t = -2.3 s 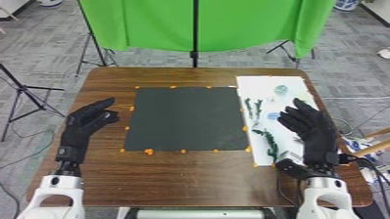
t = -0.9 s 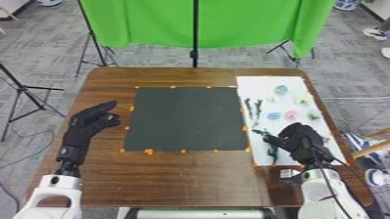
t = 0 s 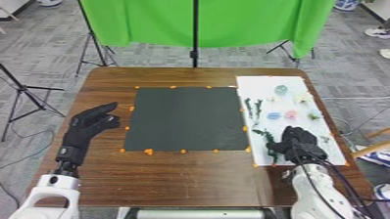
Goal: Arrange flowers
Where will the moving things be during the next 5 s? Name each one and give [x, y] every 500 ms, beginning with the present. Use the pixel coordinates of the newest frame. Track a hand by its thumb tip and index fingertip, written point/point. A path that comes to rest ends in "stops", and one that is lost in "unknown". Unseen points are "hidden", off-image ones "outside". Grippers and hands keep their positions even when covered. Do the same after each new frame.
curved green leafy sprig: [268, 144] [267, 142] [266, 140] [254, 127] [201, 114] [156, 117] [146, 127] [147, 131] stops
left robot hand: [119, 125]/[117, 104] [119, 125]/[117, 105] [118, 126]/[117, 106] [106, 124]/[104, 105] [84, 121]/[80, 102] [87, 127]/[82, 108] [95, 130]/[90, 112] [97, 130]/[92, 112] [98, 131]/[94, 113] stops
right robot hand: [267, 145]/[279, 144] [266, 143]/[275, 140] [264, 140]/[272, 137] [251, 127]/[257, 123] [197, 114]/[202, 109] [153, 115]/[156, 109] [144, 124]/[147, 118] [146, 129]/[149, 123] [149, 130]/[151, 123] [149, 130]/[152, 123] [148, 130]/[153, 120]

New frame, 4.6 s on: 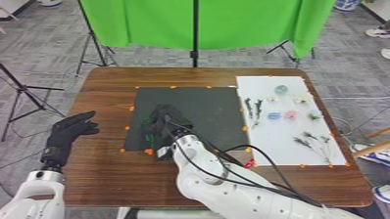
branched sprig with olive buds: [314, 145] [314, 145] [314, 145] [314, 145] [314, 145] [314, 145] [314, 145] [310, 127] [261, 120] [213, 113] [185, 117]
left robot hand: [99, 131]/[95, 113] [99, 131]/[96, 113] [93, 132]/[88, 113] [87, 134]/[83, 115] [86, 134]/[82, 116] [86, 134]/[83, 116] [86, 134]/[83, 116] [87, 135]/[83, 117] [90, 137]/[88, 119] [94, 139]/[92, 120] [97, 141]/[96, 122]
right robot hand: [149, 130]/[152, 122] [148, 130]/[153, 120] [148, 120]/[159, 109] [229, 88]/[243, 77] [267, 99]/[281, 90] [291, 123]/[303, 116] [314, 147]/[325, 141] [307, 125]/[314, 122] [260, 118]/[267, 115] [213, 112]/[219, 108] [184, 116]/[191, 113]

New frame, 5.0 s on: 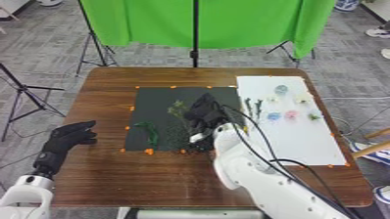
branched sprig with olive buds: [185, 117] [183, 121] [183, 125] [183, 133] stops
right robot hand: [184, 116]/[191, 113] [182, 120]/[189, 117] [180, 123]/[187, 120] [177, 127]/[186, 125] [177, 125]/[188, 121] [216, 83]/[229, 77] [239, 95]/[252, 88] [244, 102]/[256, 95] [248, 107]/[259, 101] [246, 109]/[258, 104] [245, 109]/[257, 104]

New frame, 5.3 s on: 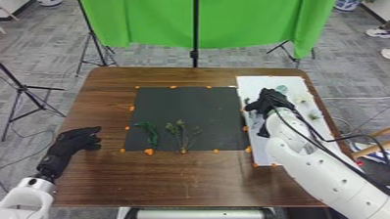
forked dark green sprig: [253, 111] [251, 111] [250, 110] [245, 99] [227, 114] [223, 120] [221, 123] [216, 127] [216, 130] stops
right robot hand: [244, 109]/[257, 104] [243, 112]/[251, 107] [242, 112]/[249, 107] [239, 99]/[246, 95] [227, 113]/[233, 109] [223, 121]/[231, 117] [218, 127]/[227, 122] [209, 135]/[219, 130] [206, 139]/[217, 134] [205, 137]/[216, 128] [236, 118]/[247, 107]

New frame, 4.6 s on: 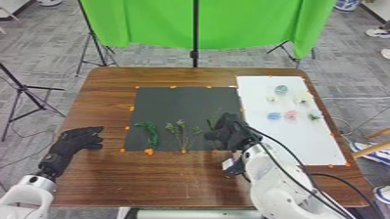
light blue flower: [274, 116] [274, 116] hidden hidden hidden hidden hidden hidden hidden [139, 138] [139, 138]
left robot hand: [102, 146]/[103, 128] [103, 146]/[103, 128] [103, 146]/[104, 128] [103, 146]/[104, 128] [89, 140]/[85, 121] [88, 136]/[82, 117] [96, 132]/[90, 113] [100, 130]/[93, 110] stops
right robot hand: [205, 136]/[216, 127] [244, 113]/[254, 102] [264, 112]/[272, 103] [268, 119]/[273, 113] [257, 103]/[261, 97] [197, 66]/[199, 60] [136, 96]/[133, 90] [123, 120]/[119, 114] [127, 131]/[121, 123] [132, 136]/[126, 125] [135, 128]/[130, 115]

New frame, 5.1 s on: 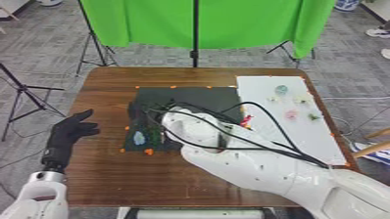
pink flower: [291, 114] hidden [291, 114] [291, 114] hidden hidden hidden [143, 95] [144, 109] [145, 115] [145, 117]
left robot hand: [99, 131]/[93, 111] [94, 134]/[86, 114] [93, 136]/[85, 116] [93, 137]/[85, 117] [92, 139]/[84, 118] [93, 140]/[84, 120] [99, 137]/[91, 116] [101, 135]/[94, 115] stops
right robot hand: [135, 126]/[130, 113] [191, 54]/[204, 27] [284, 95]/[297, 86] [284, 110]/[294, 103] [288, 117]/[293, 110] [268, 65]/[274, 60] [184, 60]/[189, 55] [141, 93]/[143, 87] [142, 108]/[143, 100] [144, 113]/[144, 103] [149, 114]/[146, 102]

